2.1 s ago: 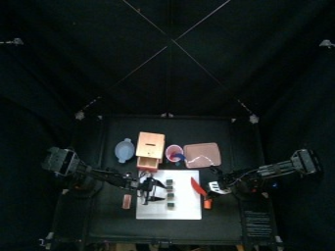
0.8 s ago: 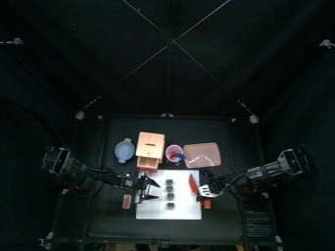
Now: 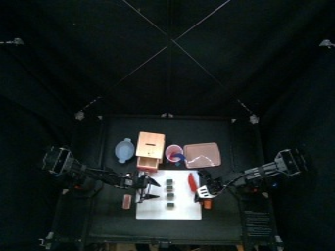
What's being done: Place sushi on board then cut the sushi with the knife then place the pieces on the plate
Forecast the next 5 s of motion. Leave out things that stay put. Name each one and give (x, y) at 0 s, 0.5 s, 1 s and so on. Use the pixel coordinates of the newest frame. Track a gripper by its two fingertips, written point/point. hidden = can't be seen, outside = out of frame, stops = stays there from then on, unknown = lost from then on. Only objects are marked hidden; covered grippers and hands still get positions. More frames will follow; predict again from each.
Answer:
left gripper: (160, 186)/(160, 197) (160, 186)/(160, 197) (161, 185)/(160, 195) (162, 183)/(162, 192) (164, 184)/(163, 191) (161, 181)/(161, 188) (156, 176)/(156, 184) stops
right gripper: (195, 202)/(198, 199) (191, 199)/(192, 192) (185, 192)/(187, 186) (176, 185)/(180, 177) (186, 191)/(187, 179) (175, 185)/(177, 174) (168, 187)/(169, 177) (167, 188)/(168, 178) (167, 188)/(168, 178) (167, 187)/(168, 178) (171, 184)/(172, 178)

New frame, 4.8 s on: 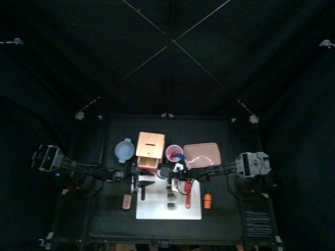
dark green sushi piece: (170, 182) (177, 180) (187, 176) (193, 169) (194, 160) (192, 158) stops
right gripper: (168, 185)/(169, 179) (175, 183)/(177, 177) (186, 179)/(188, 173) (191, 172)/(194, 166) (193, 162)/(194, 157) (191, 161)/(192, 155) (188, 160)/(188, 154) (189, 161)/(190, 152) (193, 172)/(197, 162) (181, 182)/(183, 171) (170, 192)/(170, 181)

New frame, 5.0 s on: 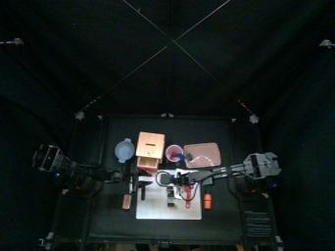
dark green sushi piece: (170, 189) (170, 189) (170, 189) (173, 188) (191, 181) (194, 166) (196, 157) stops
right gripper: (170, 192)/(170, 181) (168, 193)/(169, 182) (168, 191)/(169, 185) (172, 191)/(173, 184) (189, 184)/(191, 178) (193, 169)/(194, 163) (195, 161)/(195, 154) (194, 160)/(194, 152) (189, 169)/(188, 160) (181, 183)/(180, 173) (172, 197)/(172, 186)

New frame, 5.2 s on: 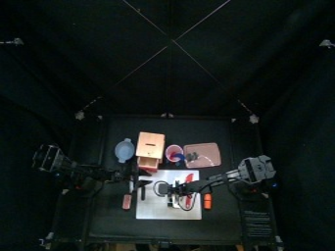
dark green sushi piece: (171, 196) (171, 196) (177, 192) (195, 181) (203, 162) (202, 155) stops
right gripper: (169, 202)/(169, 191) (169, 200)/(168, 192) (175, 195)/(176, 189) (194, 183)/(196, 177) (202, 165)/(203, 158) (202, 158)/(201, 152) (201, 157)/(199, 150) (200, 161)/(199, 152) (189, 174)/(191, 167) (173, 196)/(174, 189) (169, 207)/(169, 198)

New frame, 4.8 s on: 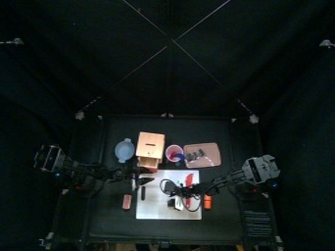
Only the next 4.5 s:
dark green sushi piece: (171, 205) (171, 205) (171, 205) (174, 202) (186, 190) (204, 167) (210, 154) (207, 153) stops
right gripper: (169, 205)/(169, 197) (170, 209)/(169, 201) (170, 209)/(169, 202) (173, 206)/(172, 199) (185, 193)/(185, 187) (203, 170)/(205, 164) (210, 157)/(209, 151) (207, 156)/(205, 150) (208, 160)/(208, 150) (194, 183)/(194, 172)

